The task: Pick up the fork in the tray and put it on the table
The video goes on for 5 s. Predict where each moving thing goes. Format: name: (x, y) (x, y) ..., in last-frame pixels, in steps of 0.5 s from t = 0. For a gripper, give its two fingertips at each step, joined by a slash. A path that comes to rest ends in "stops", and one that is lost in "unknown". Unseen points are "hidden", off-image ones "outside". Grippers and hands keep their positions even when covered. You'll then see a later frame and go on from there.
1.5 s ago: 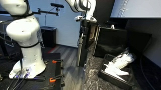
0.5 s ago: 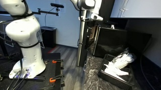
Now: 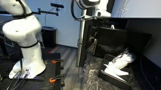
gripper: (93, 41)/(96, 39) (97, 45)/(102, 42) (96, 46)/(101, 43) (98, 54)/(104, 51) (104, 63)/(110, 59) (110, 69)/(112, 67) (112, 72)/(112, 71) (114, 72)/(116, 71) (115, 72)/(116, 71) (115, 70)/(116, 69) (113, 71)/(115, 69)

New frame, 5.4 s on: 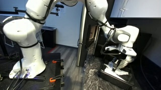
white plastic fork: (114, 69) (113, 64) (113, 60) (111, 55) (107, 56) (104, 61) (99, 70) (94, 75) (92, 77) (90, 84) hidden
gripper: (114, 71)/(114, 70) (115, 68)/(116, 68) (117, 60)/(117, 60) (113, 56)/(113, 56) (108, 55)/(108, 55) (107, 63)/(107, 63) (102, 71)/(102, 71) (94, 77)/(94, 77) (93, 78)/(93, 78) (92, 89)/(93, 89) outside

